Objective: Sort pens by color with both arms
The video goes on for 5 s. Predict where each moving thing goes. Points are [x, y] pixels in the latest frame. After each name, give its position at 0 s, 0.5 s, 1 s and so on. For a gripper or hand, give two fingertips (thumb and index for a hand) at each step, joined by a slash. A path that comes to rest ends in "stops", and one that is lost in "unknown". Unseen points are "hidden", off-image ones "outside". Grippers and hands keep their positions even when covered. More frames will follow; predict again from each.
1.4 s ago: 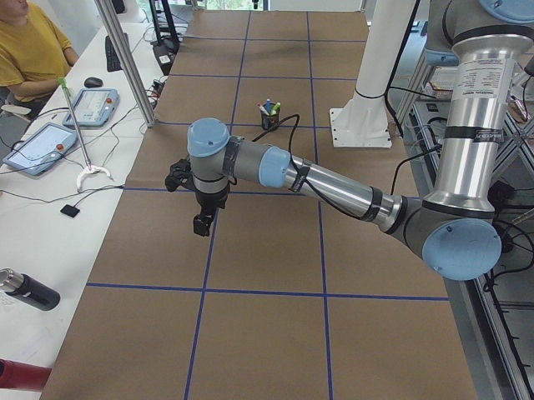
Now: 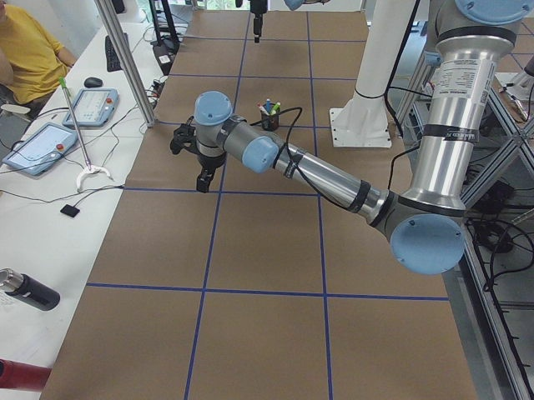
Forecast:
blue pen: [268, 112] [268, 112] [268, 112] [268, 112] [268, 112] [268, 112] [268, 112] [268, 111] [266, 99] hidden hidden
human hand on the left: outside outside outside outside outside [13, 143]/[12, 150] [26, 127]/[23, 135] [38, 110]/[35, 119] [45, 102]/[40, 112] [44, 100]/[40, 109] [40, 99]/[38, 107]
robot's left gripper: [208, 184]/[218, 162] [216, 172]/[224, 150] [219, 166]/[227, 146] stops
robot's right gripper: [260, 50]/[262, 44] [267, 69]/[269, 63] [264, 85]/[264, 81] [266, 96]/[265, 92] [266, 100]/[265, 98] [266, 103]/[266, 101] [269, 104]/[268, 102] [269, 103]/[269, 102] [268, 91]/[267, 91] [265, 73]/[264, 72] [249, 74]/[249, 73]

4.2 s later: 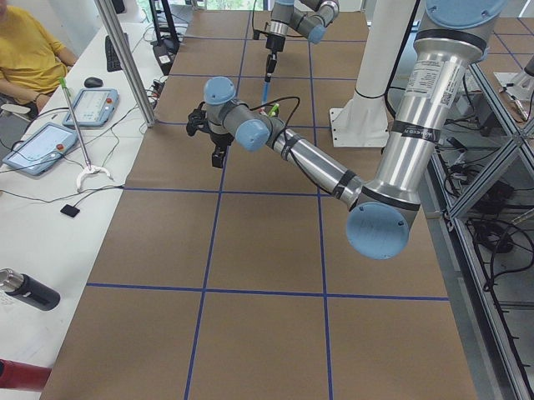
blue pen: [265, 91] hidden hidden hidden [204, 85] [205, 96] [204, 101] [202, 106] [201, 112] stops
human hand on the left: [47, 100]/[42, 110] [42, 100]/[39, 108] [38, 99]/[37, 106] [33, 100]/[34, 106] [30, 100]/[30, 107] [35, 98]/[37, 109] [35, 98]/[37, 109] [34, 98]/[36, 109] [34, 98]/[35, 108] [32, 98]/[32, 107] [30, 99]/[30, 106]
robot's left gripper: [220, 167]/[228, 146] [220, 166]/[228, 146] [220, 166]/[228, 146] [221, 167]/[229, 146] [222, 167]/[230, 146] [222, 165]/[229, 144] [221, 162]/[228, 141] [227, 146]/[232, 126] [243, 125]/[244, 108] [245, 112]/[245, 97] [251, 113]/[251, 102]
robot's right gripper: [267, 82]/[267, 82] [258, 72]/[258, 71] [239, 75]/[240, 74] [216, 81]/[218, 79] [207, 83]/[208, 82] [207, 87]/[209, 85] [206, 91]/[212, 84] [207, 87]/[214, 81] [213, 74]/[219, 68] [223, 61]/[227, 53] [227, 53]/[230, 46]

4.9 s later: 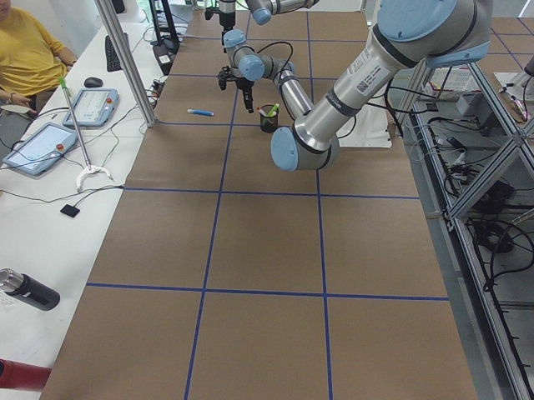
white marker with red cap: [267, 116] [267, 116] [267, 116] [267, 116] [267, 115] [259, 103] [251, 91] [232, 85] [214, 87] [197, 91] [183, 96]
human hand on the right: outside outside outside outside [35, 93]/[43, 98] [43, 85]/[49, 90] [51, 77]/[55, 82] [60, 73]/[62, 79] [63, 73]/[65, 78] stops
robot's left gripper: [251, 113]/[250, 101] [256, 113]/[256, 105] [260, 112]/[259, 108] [260, 111]/[260, 108] [260, 110]/[260, 108] [259, 98]/[259, 95] [249, 83]/[249, 80] [232, 76]/[233, 73] [208, 78]/[209, 74] [188, 85]/[188, 81] [184, 93]/[184, 90]

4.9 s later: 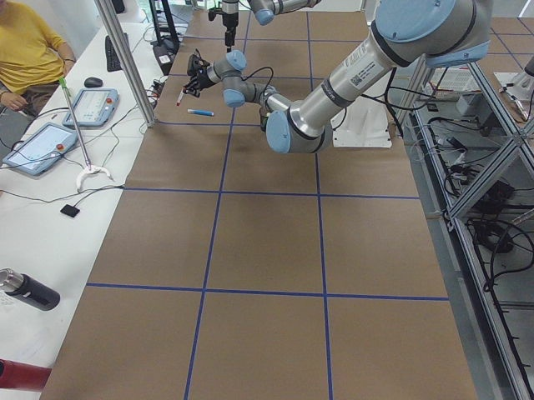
white marker with red cap: [182, 95] [188, 103] [193, 110] [199, 118] [201, 120] stops
human hand on the left: [23, 101]/[23, 109] [23, 101]/[23, 109] [23, 100]/[23, 109] [23, 100]/[23, 108] [23, 100]/[23, 108] [23, 100]/[23, 108] [23, 101]/[22, 109] [19, 115]/[21, 124] [15, 129]/[19, 138] stops
robot's left gripper: [184, 92]/[185, 89] [182, 98]/[182, 95] [186, 105]/[187, 101] [194, 106]/[195, 101] [196, 105]/[199, 93] [201, 108]/[205, 92] [211, 119]/[216, 104] [226, 120]/[233, 105] [234, 125]/[242, 109] [235, 129]/[242, 112] [235, 130]/[243, 113]
robot's right gripper: [230, 53]/[233, 46] [229, 54]/[232, 47] [230, 55]/[233, 48] [230, 55]/[232, 48] [230, 55]/[232, 48] [229, 54]/[232, 47] [231, 53]/[234, 46] [241, 62]/[245, 56] [255, 79]/[259, 75] [269, 97]/[272, 92] [274, 104]/[276, 101]

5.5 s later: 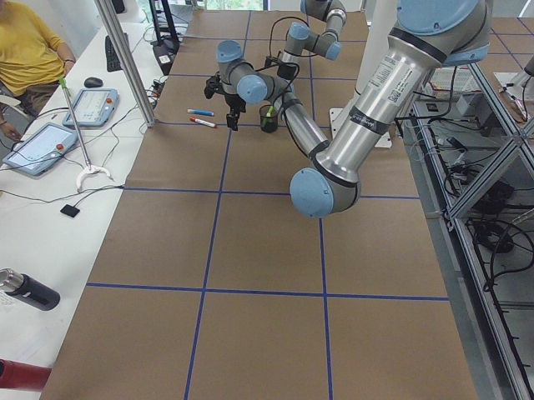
green highlighter: [270, 113] [270, 113] [270, 113] [270, 113] [270, 111] hidden hidden hidden hidden [191, 106] [193, 111]
robot's left gripper: [235, 130]/[243, 113] [235, 130]/[243, 113] [236, 130]/[243, 113] [236, 130]/[243, 113] [236, 130]/[243, 113] [236, 129]/[244, 113] [236, 129]/[244, 112] [235, 133]/[243, 117] [225, 146]/[236, 130] [220, 152]/[233, 136] [220, 152]/[233, 136]
robot's right gripper: [275, 106]/[276, 103] [273, 105]/[273, 102] [273, 105]/[273, 103] [274, 107]/[274, 104] [274, 106]/[274, 105] [273, 95]/[273, 93] [274, 74]/[274, 73] [253, 74]/[254, 72] [224, 88]/[225, 86] [201, 99]/[203, 97] [194, 110]/[196, 107]

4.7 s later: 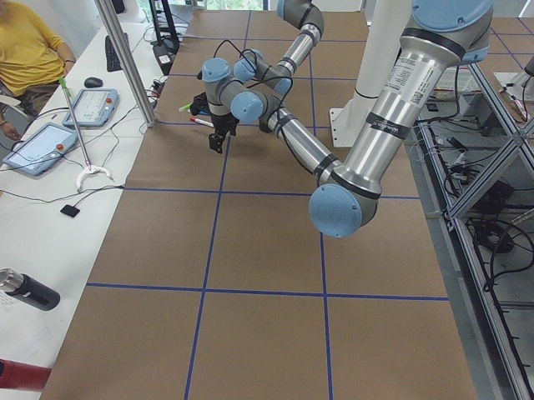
green highlighter: [191, 106] [193, 113] [196, 120] [198, 128] stops
robot's left gripper: [220, 152]/[233, 136] [220, 153]/[233, 136] [220, 153]/[233, 136] [221, 152]/[233, 136] [223, 146]/[233, 129] [235, 131]/[241, 114] [251, 123]/[254, 107] [256, 123]/[257, 106] [260, 120]/[261, 106] [264, 118]/[265, 109] [264, 118]/[265, 110]
robot's right gripper: [197, 103]/[199, 101] [195, 112]/[196, 109] [197, 116]/[200, 112] [196, 118]/[202, 109] [193, 114]/[200, 103] [200, 97]/[205, 87] [219, 82]/[221, 71] [236, 72]/[236, 60] stops

